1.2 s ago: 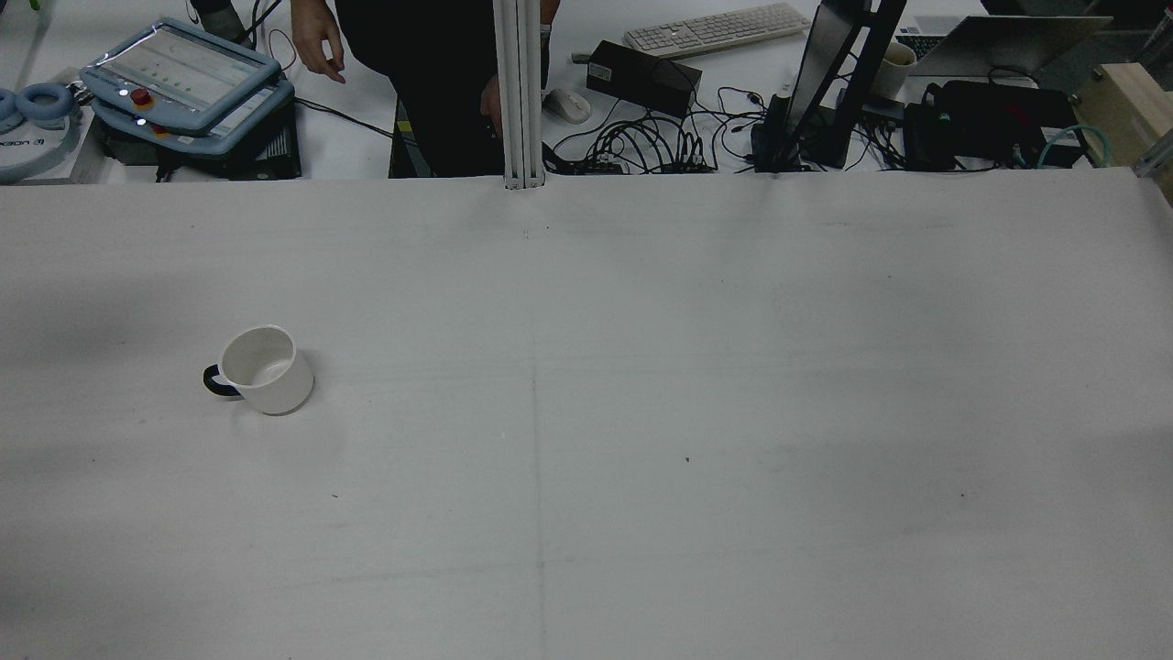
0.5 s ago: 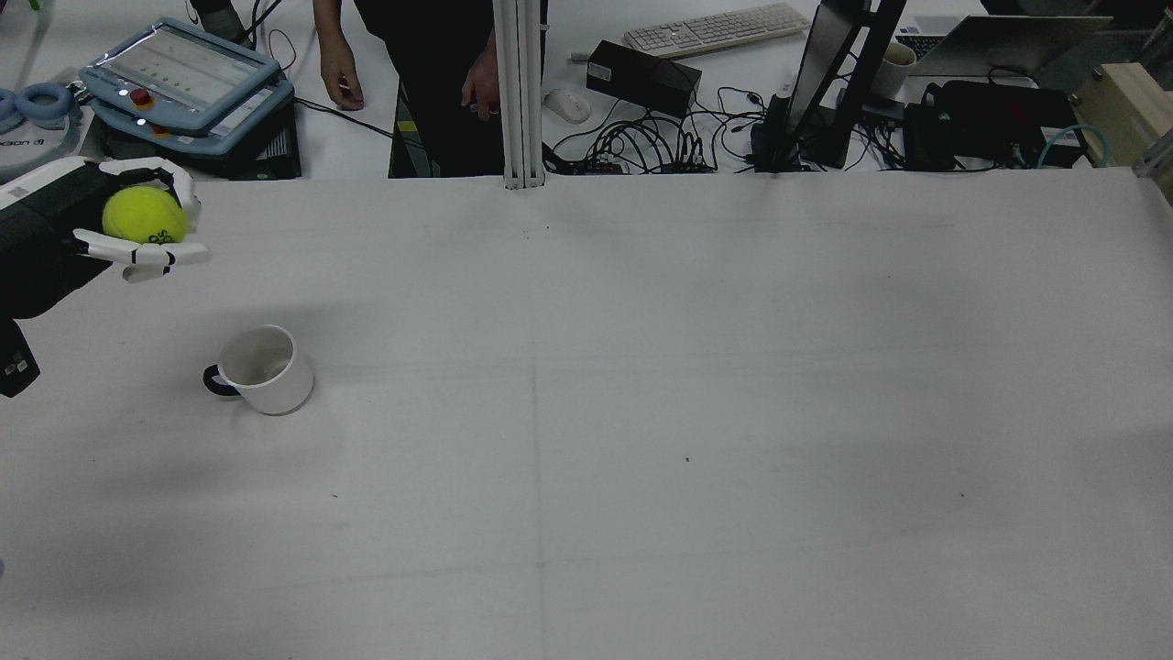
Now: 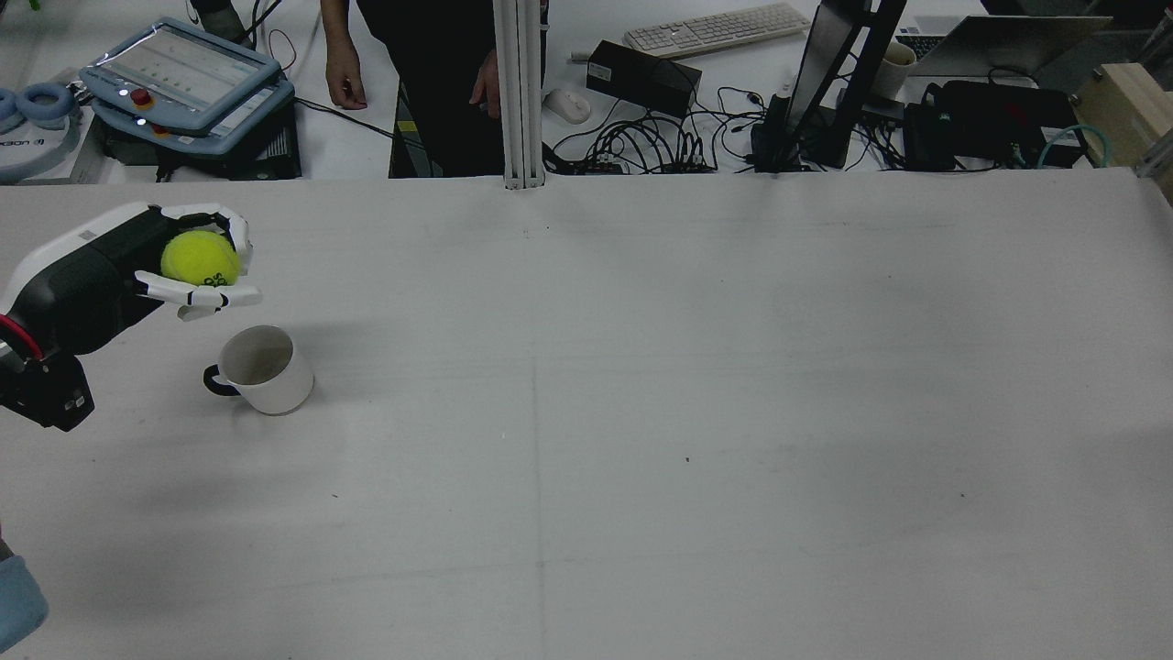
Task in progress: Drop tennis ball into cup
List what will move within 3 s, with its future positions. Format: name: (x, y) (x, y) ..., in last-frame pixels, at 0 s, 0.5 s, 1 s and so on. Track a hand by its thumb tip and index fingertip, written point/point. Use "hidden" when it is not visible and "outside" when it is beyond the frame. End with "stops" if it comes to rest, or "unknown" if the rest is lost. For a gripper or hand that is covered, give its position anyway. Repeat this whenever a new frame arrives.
yellow tennis ball: (200, 262) (201, 268) (189, 276) (255, 344) (265, 359) stops
robot hand: (260, 295)/(242, 269) (258, 306)/(247, 274) (244, 309)/(270, 251) (244, 305)/(270, 239) outside outside outside

